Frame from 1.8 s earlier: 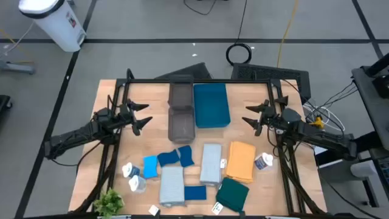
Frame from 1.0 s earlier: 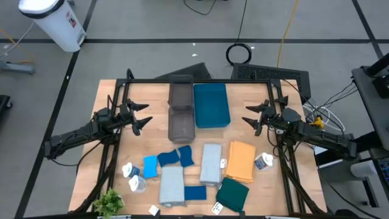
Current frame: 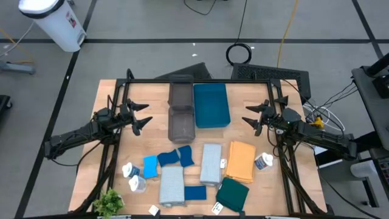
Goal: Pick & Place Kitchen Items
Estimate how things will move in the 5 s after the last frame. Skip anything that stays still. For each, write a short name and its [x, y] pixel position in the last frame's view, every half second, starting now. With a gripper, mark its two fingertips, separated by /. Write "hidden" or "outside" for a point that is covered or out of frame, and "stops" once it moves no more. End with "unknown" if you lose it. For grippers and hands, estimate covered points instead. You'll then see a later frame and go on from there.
robot's left gripper: [149, 106]/[152, 117] [149, 106]/[152, 117] [149, 106]/[153, 117] [149, 106]/[152, 117] [149, 105]/[152, 117] [150, 106]/[152, 116] [149, 106]/[152, 115] [152, 123]/[150, 133] [151, 145]/[151, 155] [151, 154]/[151, 165] [151, 153]/[151, 163]

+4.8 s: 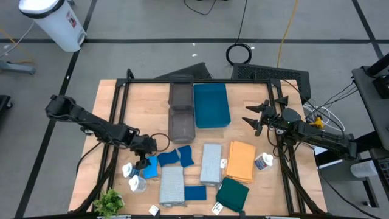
light blue sponge: [150, 167] [152, 161] [154, 156] [158, 141] [169, 116] [182, 92] [183, 93] stops
robot's left gripper: [151, 153]/[151, 164] [152, 153]/[152, 158] [153, 152]/[153, 152] [158, 136]/[158, 137] [171, 102]/[172, 102] [181, 85]/[181, 86] [181, 84]/[182, 91] [176, 76]/[180, 87] [171, 117]/[171, 129] [161, 144]/[160, 155] [166, 144]/[166, 157]

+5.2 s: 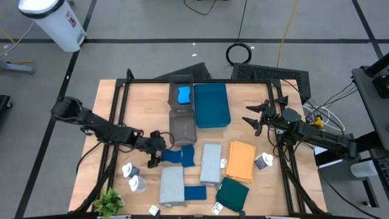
wavy two-tone blue sponge: [171, 156] [171, 156] [170, 157] [172, 149] [175, 117] [176, 85] [179, 85] [180, 89] [180, 99] stops
robot's left gripper: [167, 147]/[166, 160] [166, 148]/[166, 159] [164, 155]/[163, 158] [164, 151]/[164, 152] [172, 116]/[173, 117] [173, 91]/[174, 92] [178, 90]/[179, 91] [177, 91]/[180, 92] [177, 92]/[182, 95] [180, 88]/[186, 93] [188, 102]/[189, 112]

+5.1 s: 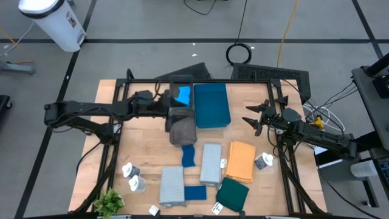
robot's left gripper: [187, 105]/[188, 115] [157, 102]/[158, 111] [148, 107]/[150, 116] stops
robot's right gripper: [243, 117]/[246, 109] [243, 117]/[246, 109] [243, 117]/[246, 109] [243, 117]/[246, 109] [244, 117]/[246, 107] [260, 128]/[256, 116] [246, 126]/[242, 115] [196, 173]/[193, 160] [198, 202]/[195, 191] [199, 195]/[197, 184] [199, 188]/[197, 177]

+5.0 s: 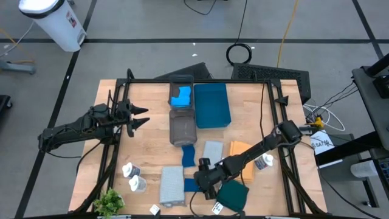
rectangular dark blue sponge: [194, 186] [194, 186] [192, 188] [194, 187] [199, 186] [198, 186] [199, 181] [204, 154] [209, 128] [212, 106] [206, 106]
robot's left gripper: [149, 110]/[150, 118] [149, 110]/[150, 118] [149, 110]/[150, 118] [149, 110]/[150, 118] [149, 109]/[150, 117] [149, 109]/[150, 117] [149, 109]/[150, 117] [148, 107]/[149, 115] [147, 103]/[148, 111] [163, 101]/[165, 110] [178, 98]/[180, 108]
robot's right gripper: [199, 188]/[197, 177] [199, 187]/[198, 179] [195, 186]/[194, 184] [200, 184]/[199, 180] [197, 190]/[196, 177] [198, 190]/[197, 180] [196, 184]/[196, 184] [193, 182]/[193, 181] [209, 124]/[209, 124] [215, 102]/[215, 102] [209, 104]/[209, 104]

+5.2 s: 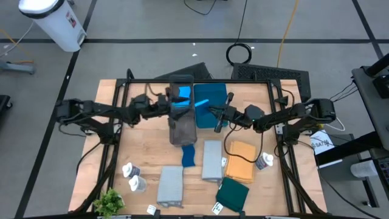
rectangular dark blue sponge: [203, 108] [202, 104] [200, 107] [199, 108] [197, 106] [189, 96] [182, 90] [182, 96] [182, 96] stops
robot's left gripper: [190, 99]/[191, 109] [198, 101]/[199, 111] [198, 101]/[199, 111] [197, 99]/[198, 105] [198, 105]/[198, 106] [183, 85]/[183, 85] [182, 86]/[182, 86] [182, 95]/[182, 95] [182, 92]/[182, 93] stops
robot's right gripper: [205, 105]/[205, 105] [204, 102]/[204, 102] [201, 106]/[201, 105] [201, 106]/[201, 106] [201, 106]/[202, 105] [211, 106]/[215, 97] stops

